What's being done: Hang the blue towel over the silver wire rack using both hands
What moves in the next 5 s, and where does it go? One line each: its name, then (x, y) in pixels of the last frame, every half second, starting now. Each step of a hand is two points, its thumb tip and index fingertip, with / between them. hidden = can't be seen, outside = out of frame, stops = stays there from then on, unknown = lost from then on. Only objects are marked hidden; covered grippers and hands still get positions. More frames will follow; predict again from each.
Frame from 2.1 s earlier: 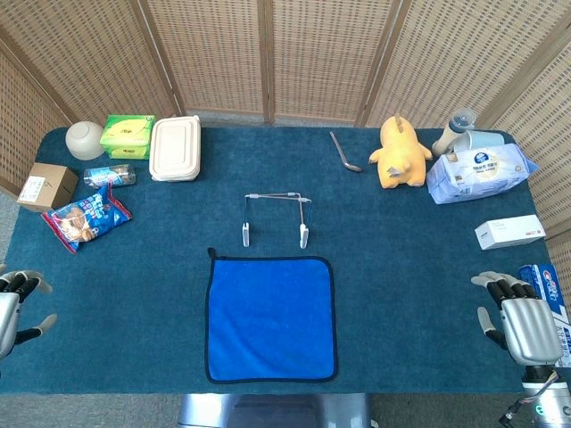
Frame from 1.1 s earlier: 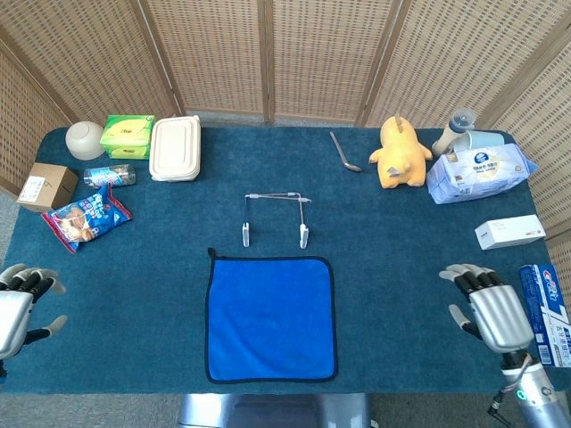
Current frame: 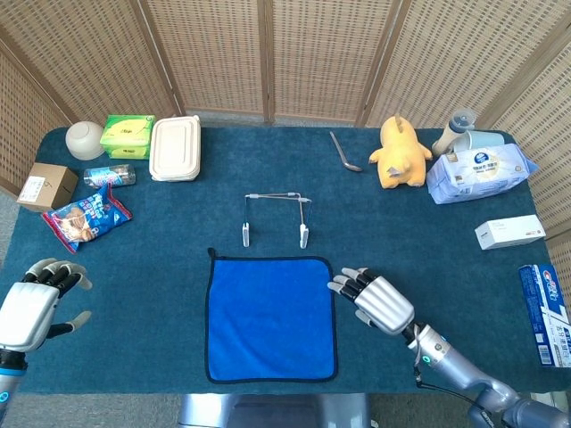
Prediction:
left robot hand: (89, 313)/(90, 287) (90, 311)/(91, 284) (87, 311)/(88, 282) (85, 311)/(86, 282) (85, 312)/(86, 283) (79, 313)/(80, 283) (79, 314)/(80, 283) (80, 316)/(81, 284) (83, 316)/(84, 284) (80, 316)/(81, 284) (76, 317)/(76, 285)
right robot hand: (357, 312)/(328, 285) (347, 315)/(314, 286) (339, 315)/(305, 287) (333, 313)/(298, 286) (327, 313)/(291, 286) (315, 314)/(279, 289) (307, 313)/(270, 290) (305, 310)/(268, 286) (322, 311)/(288, 288) (314, 312)/(280, 291) (306, 313)/(272, 291)

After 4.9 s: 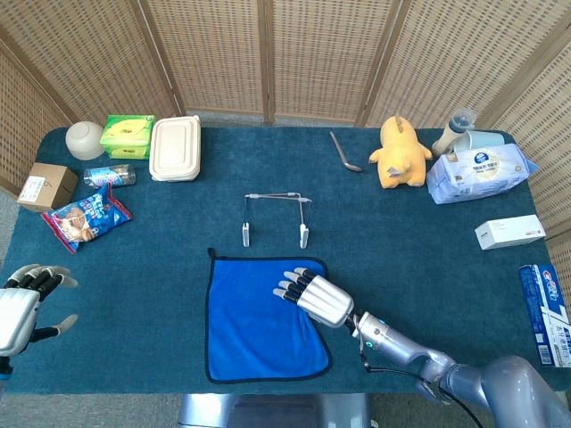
left robot hand: (76, 317)/(77, 284) (75, 317)/(75, 285) (72, 318)/(72, 284) (81, 319)/(86, 287) (128, 324)/(143, 297) (168, 323)/(185, 299) (186, 320)/(204, 297) (194, 318)/(214, 295) (200, 317)/(220, 293) (204, 317)/(224, 293) (208, 317)/(228, 294)
right robot hand: (308, 313)/(274, 291) (300, 313)/(266, 292) (293, 310)/(275, 300) (292, 311)/(278, 306) (289, 313)/(276, 308) (292, 312)/(278, 307) (295, 311)/(282, 305) (296, 309)/(284, 303) (299, 308)/(286, 301) (300, 306)/(288, 301) (302, 304)/(290, 298)

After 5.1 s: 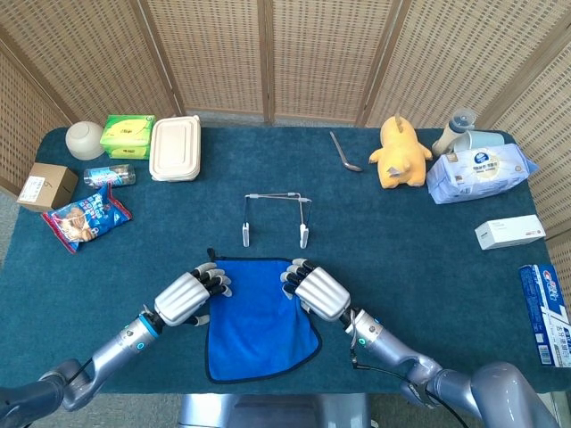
blue towel: (261, 317) (263, 317) (264, 316) (265, 315) (266, 314) (265, 313) (260, 306) (259, 271) (261, 236) (265, 205) (272, 185)
left robot hand: (209, 317)/(229, 294) (214, 317)/(235, 295) (216, 313)/(236, 294) (219, 306)/(234, 294) (224, 305)/(236, 299) (219, 302)/(227, 299) (211, 297)/(219, 292) (200, 258)/(210, 252) (200, 217)/(211, 210) (209, 183)/(219, 175) (222, 165)/(231, 158)
right robot hand: (302, 304)/(290, 298) (304, 301)/(292, 295) (305, 299)/(292, 293) (304, 298)/(292, 291) (305, 297)/(294, 290) (301, 300)/(288, 294) (300, 292)/(285, 284) (305, 255)/(290, 245) (310, 216)/(296, 205) (313, 185)/(300, 173) (312, 163)/(300, 151)

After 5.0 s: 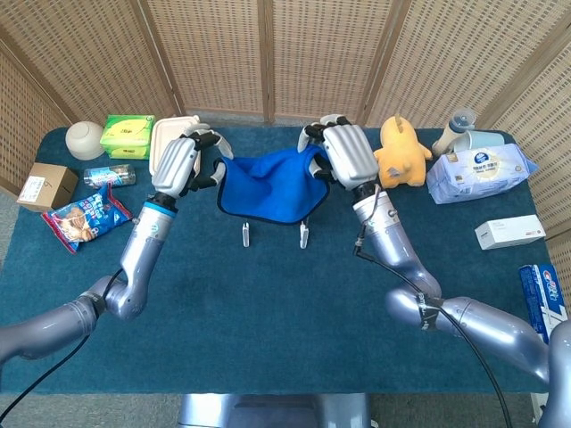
blue towel: (272, 185) (275, 189) (274, 195) (272, 199) (273, 201) (273, 202) (273, 204) (273, 207) (270, 210) stops
left robot hand: (222, 165)/(231, 158) (225, 167)/(234, 160) (222, 170)/(230, 164) (219, 173)/(227, 166) (219, 175)/(227, 168) (216, 176)/(224, 169) (216, 179)/(224, 172) (215, 185)/(226, 167) (209, 189)/(219, 150) (205, 198)/(213, 145) (204, 207)/(211, 149)
right robot hand: (312, 163)/(300, 151) (313, 168)/(302, 156) (313, 176)/(301, 165) (314, 183)/(302, 172) (319, 189)/(307, 178) (325, 195)/(313, 185) (325, 198)/(313, 189) (329, 205)/(312, 178) (332, 208)/(309, 164) (333, 210)/(309, 160) (335, 210)/(312, 159)

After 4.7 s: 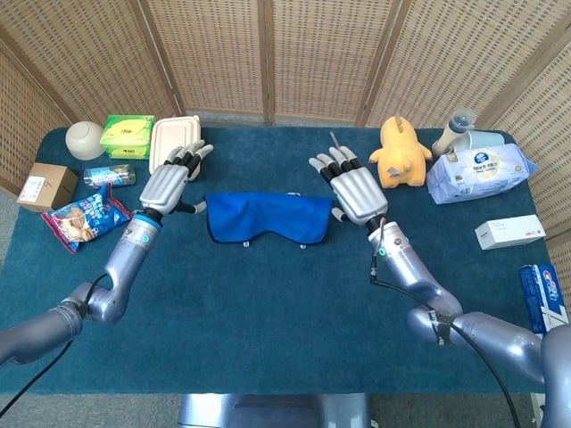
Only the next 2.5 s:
left robot hand: (205, 204)/(212, 147) (203, 210)/(211, 151) (194, 207)/(194, 145) (129, 244)/(116, 179) (67, 283)/(44, 217) (32, 325)/(6, 259)
right robot hand: (334, 210)/(310, 160) (335, 210)/(313, 159) (345, 210)/(325, 157) (384, 227)/(372, 171) (425, 249)/(421, 190) (464, 281)/(469, 223)

